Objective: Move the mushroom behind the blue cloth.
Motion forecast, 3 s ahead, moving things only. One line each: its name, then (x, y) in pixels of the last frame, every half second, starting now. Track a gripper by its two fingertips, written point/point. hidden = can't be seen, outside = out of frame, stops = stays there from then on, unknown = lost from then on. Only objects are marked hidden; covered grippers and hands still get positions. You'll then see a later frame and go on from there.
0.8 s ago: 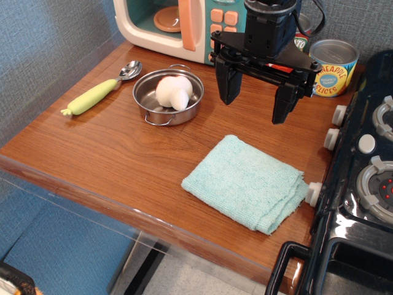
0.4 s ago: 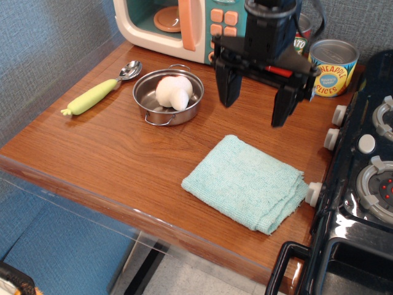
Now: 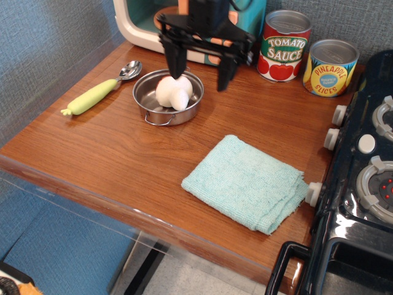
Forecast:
white plush mushroom: (174, 92) (174, 92) (172, 90) (175, 87) (210, 94) (243, 117) (266, 141)
black robot gripper: (176, 78)/(221, 90) (157, 83)/(199, 92) (149, 97)/(188, 101) (157, 94)/(188, 97) (193, 98)/(224, 106) (223, 120)/(257, 134) (238, 135)/(279, 155)

